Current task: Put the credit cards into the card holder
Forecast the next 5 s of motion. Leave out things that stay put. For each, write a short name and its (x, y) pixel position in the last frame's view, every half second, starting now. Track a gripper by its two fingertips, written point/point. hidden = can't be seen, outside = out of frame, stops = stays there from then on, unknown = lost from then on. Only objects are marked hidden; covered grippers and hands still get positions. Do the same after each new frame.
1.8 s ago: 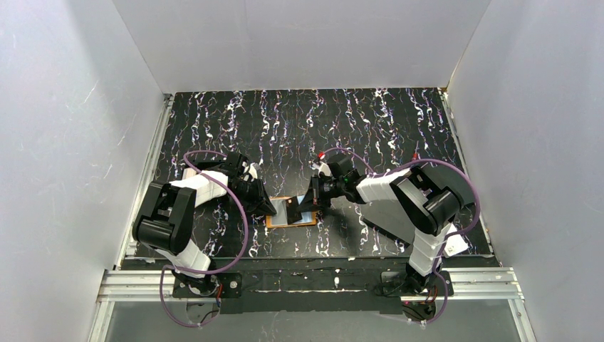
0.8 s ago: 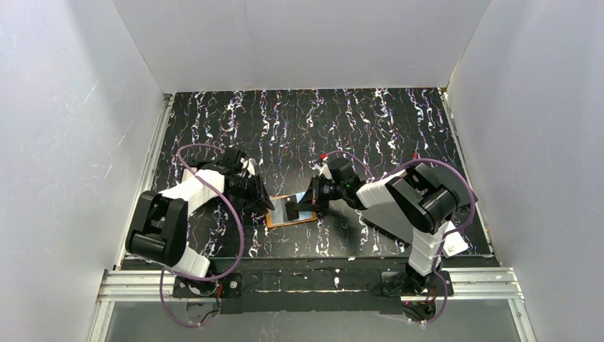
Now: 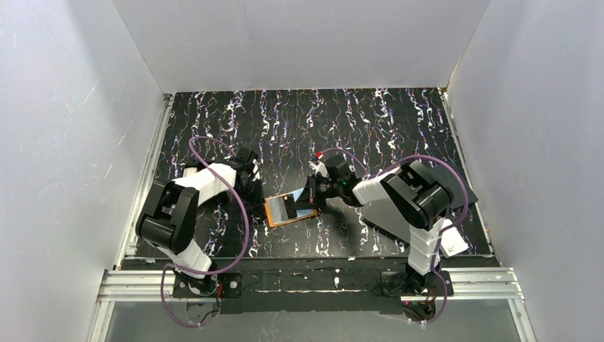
robot's left gripper: (265, 216)/(266, 216) (268, 215)/(269, 215) (268, 216)/(269, 215) (262, 208)/(268, 207) (185, 181)/(214, 178) (170, 178)/(199, 176) (174, 180)/(201, 180) (176, 184)/(199, 184) (181, 184)/(194, 184) stops
robot's right gripper: (293, 207)/(293, 207) (286, 209)/(286, 209) (284, 209)/(284, 209) (290, 207)/(296, 207) (295, 200)/(305, 195) stops

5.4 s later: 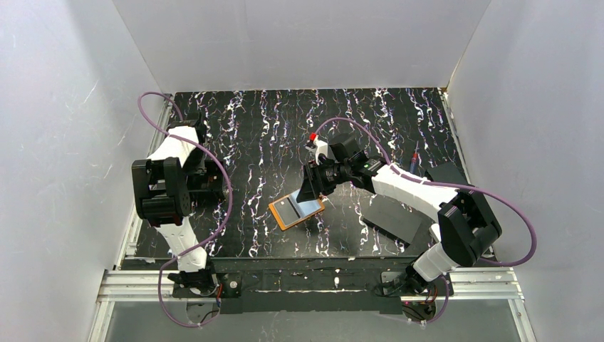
black credit card: hidden hidden hidden hidden hidden hidden (233, 152) (283, 186) (290, 203) (290, 218) (291, 217)
robot's left gripper: (185, 183)/(190, 184) (186, 183)/(190, 184) (186, 183)/(189, 183) (187, 183)/(188, 183) (187, 181)/(187, 181) (189, 165)/(189, 165) (260, 170)/(260, 170) (290, 196)/(290, 196) (289, 210)/(289, 210) (288, 217)/(288, 217) (288, 216)/(288, 216)
robot's right gripper: (297, 199)/(306, 195) (297, 200)/(305, 196) (297, 200)/(305, 196) (296, 200)/(305, 196) (296, 200)/(305, 196) (297, 200)/(307, 197) (304, 199)/(317, 193) (311, 198)/(321, 196) (320, 210)/(325, 210) (315, 207)/(328, 206) (311, 201)/(323, 200)

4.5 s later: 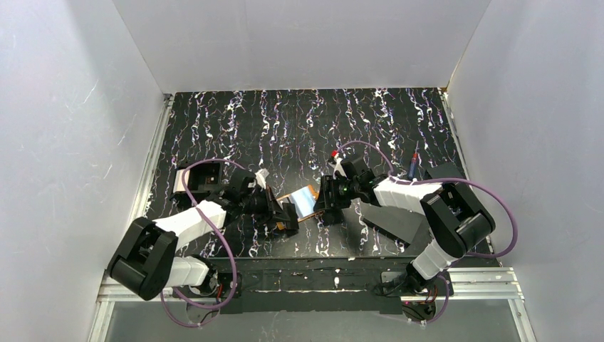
black credit card: (290, 218) (291, 217) (292, 217) (293, 216) (293, 215) (294, 211) (291, 207) stops
robot's left gripper: (289, 218)/(289, 218) (288, 217)/(288, 217) (291, 216)/(291, 216) (291, 217)/(291, 217) (292, 218)/(292, 218) (292, 216)/(292, 216) (291, 212)/(291, 212) (289, 209)/(289, 209) (289, 208)/(289, 208) (290, 207)/(290, 207) (285, 208)/(295, 203)
robot's right gripper: (314, 208)/(326, 208) (311, 201)/(323, 200) (312, 201)/(322, 200) (312, 201)/(321, 200) (312, 201)/(320, 200) (313, 201)/(318, 200) (313, 201)/(317, 201) (313, 201)/(317, 201) (313, 201)/(317, 201) (312, 205)/(315, 205) (311, 207)/(314, 207)

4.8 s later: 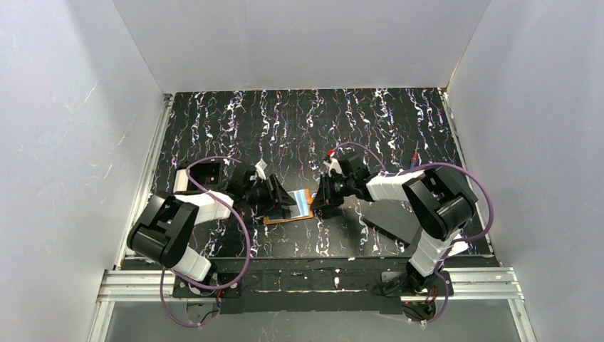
black credit card: (288, 205) (286, 206) (284, 207) (282, 208) (288, 207) (295, 207) (301, 208) stops
robot's left gripper: (286, 208)/(294, 204) (280, 208)/(294, 202) (271, 205)/(291, 199) (272, 208)/(291, 203) (283, 205)/(299, 202) (293, 205)/(305, 201) (295, 208)/(301, 206) stops

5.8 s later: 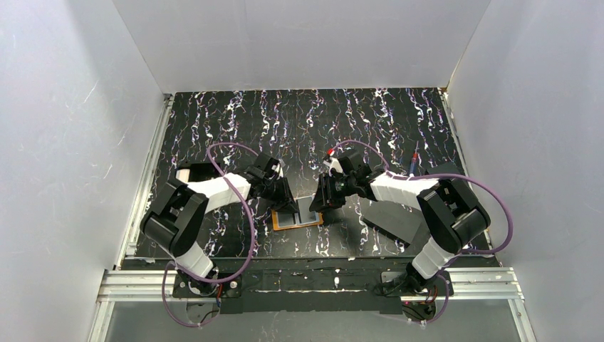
black credit card: (308, 210) (308, 210) (309, 210) (309, 210) (309, 210) (309, 210) (308, 210) (307, 209) (305, 208) (293, 211) (287, 214)
robot's left gripper: (298, 211)/(299, 211) (299, 212)/(299, 212) (300, 213)/(300, 213) (300, 213)/(300, 213) (300, 213)/(300, 213) (300, 213)/(300, 213) (300, 213)/(300, 213) (300, 213)/(300, 213) (300, 213)/(300, 213) (294, 209)/(296, 208) (253, 190)/(263, 186)
robot's right gripper: (310, 208)/(316, 209) (309, 208)/(316, 209) (311, 210)/(318, 211) (313, 213)/(320, 214) (314, 211)/(321, 212) (314, 213)/(321, 215) (313, 215)/(320, 216) (313, 216)/(318, 217) (308, 212)/(312, 213) (302, 211)/(307, 212) (286, 219)/(292, 219)

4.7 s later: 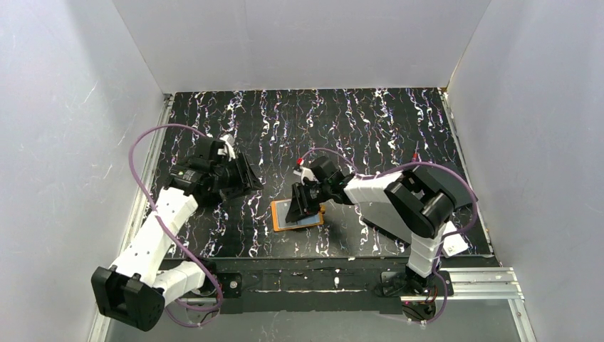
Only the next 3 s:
robot's left gripper: (253, 190)/(263, 186) (220, 188)/(241, 178) (178, 180)/(204, 172) (172, 184)/(197, 181) (174, 186)/(194, 185) (178, 185)/(187, 185) (170, 182)/(193, 181)
robot's right gripper: (286, 219)/(292, 219) (286, 210)/(294, 208) (299, 207)/(307, 205) stops

